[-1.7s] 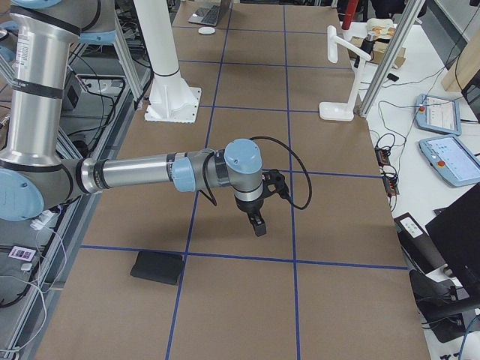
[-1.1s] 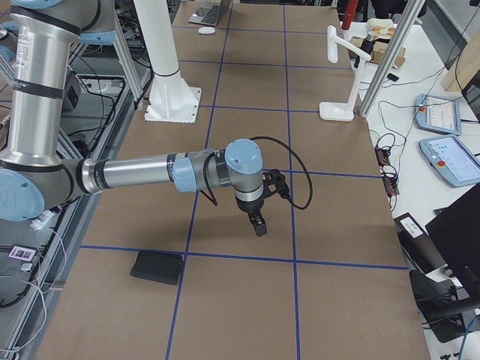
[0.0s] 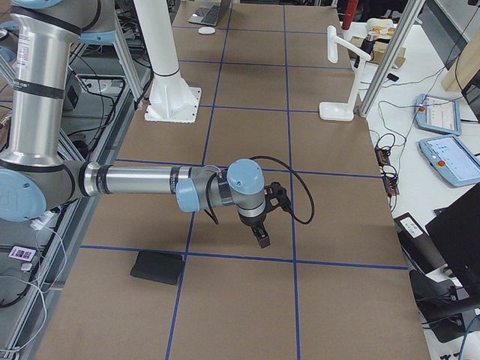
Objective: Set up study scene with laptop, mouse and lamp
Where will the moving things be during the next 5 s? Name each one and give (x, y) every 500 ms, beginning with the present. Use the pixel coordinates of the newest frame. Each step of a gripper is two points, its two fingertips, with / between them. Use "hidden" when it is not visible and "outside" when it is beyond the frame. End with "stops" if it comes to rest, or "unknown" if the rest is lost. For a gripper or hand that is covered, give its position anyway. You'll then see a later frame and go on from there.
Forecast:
robot's right gripper: (251, 220)/(263, 243) (249, 217)/(260, 241) (251, 214)/(262, 238) (250, 211)/(261, 234) stops

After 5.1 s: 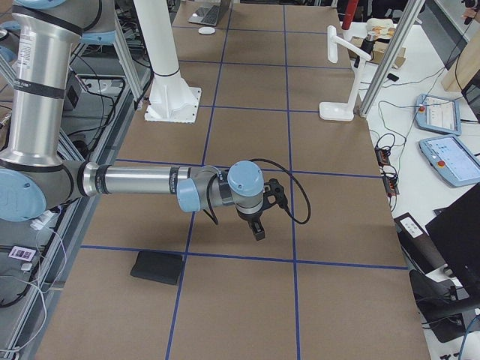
grey open laptop: (212, 13) (220, 11) (232, 9) (245, 8) (258, 9) (275, 25) (275, 53) (275, 80) (275, 88) (275, 96) (276, 101)
robot's left gripper: outside outside outside outside outside outside (281, 13)/(282, 13) (289, 32)/(291, 32) (287, 51)/(288, 51) (290, 63)/(291, 63) (294, 69)/(295, 69)
robot's right gripper: (247, 211)/(258, 234) (246, 211)/(256, 234) (245, 211)/(255, 235) (245, 211)/(255, 235) (249, 211)/(258, 235) (251, 215)/(260, 239) (251, 218)/(259, 243) (250, 220)/(258, 245) (250, 222)/(257, 246) stops

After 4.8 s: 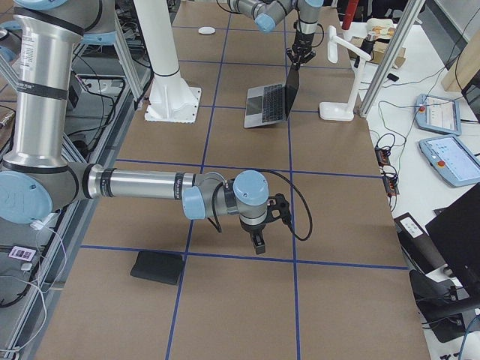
robot's left gripper: (293, 67)/(294, 68) (295, 71)/(296, 71) (295, 71)/(296, 71) (297, 71)/(298, 71) (291, 70)/(303, 71) (279, 57)/(292, 57) (264, 36)/(276, 37) (268, 20)/(276, 25) (267, 5)/(270, 14) (258, 2)/(258, 9) outside/(257, 6)
robot's right gripper: (251, 223)/(259, 248) (252, 225)/(259, 250) (253, 226)/(260, 251) (252, 227)/(260, 252) (252, 227)/(259, 252) (253, 227)/(260, 251) (259, 223)/(266, 247) (264, 219)/(270, 244) (270, 212)/(273, 236) (262, 210)/(262, 234) (228, 230)/(231, 254)

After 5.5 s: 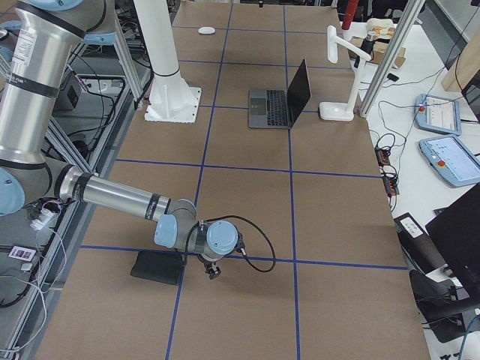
robot's right gripper: (198, 247)/(208, 270) (183, 247)/(195, 268) (183, 255)/(196, 275) (178, 257)/(191, 276) (173, 255)/(186, 274) (168, 255)/(180, 273) (166, 256)/(178, 274) (168, 253)/(181, 270) (167, 252)/(180, 269) (170, 249)/(183, 266) (180, 244)/(192, 261)

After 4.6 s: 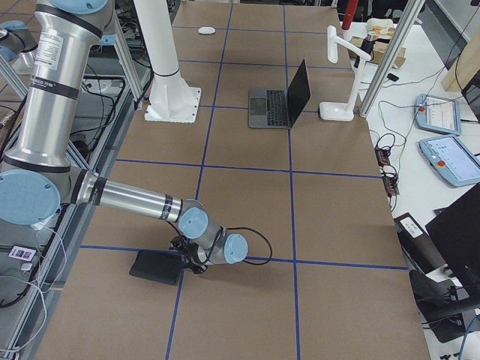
robot's right gripper: (171, 248)/(184, 265) (181, 245)/(193, 262) (182, 252)/(192, 270) (173, 254)/(182, 273) (174, 253)/(184, 270) (177, 252)/(188, 269) (173, 259)/(185, 276) (167, 262)/(179, 279) (163, 263)/(174, 280) stops

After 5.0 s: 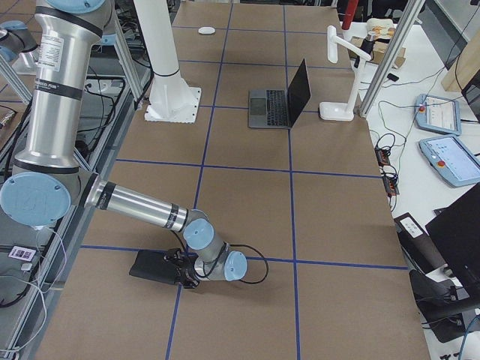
black mouse pad: (156, 267) (155, 267) (155, 267) (155, 267) (155, 267) (154, 267) (154, 266) (155, 264) (168, 250) (180, 235) (189, 225)
robot's right gripper: (163, 260)/(174, 278) (162, 260)/(173, 279) (159, 261)/(169, 279) (159, 259)/(168, 277) (162, 257)/(170, 275) (166, 254)/(174, 271) (165, 255)/(173, 272) (166, 261)/(169, 267) (170, 258)/(170, 258) (181, 227)/(181, 227) (203, 204)/(203, 204)

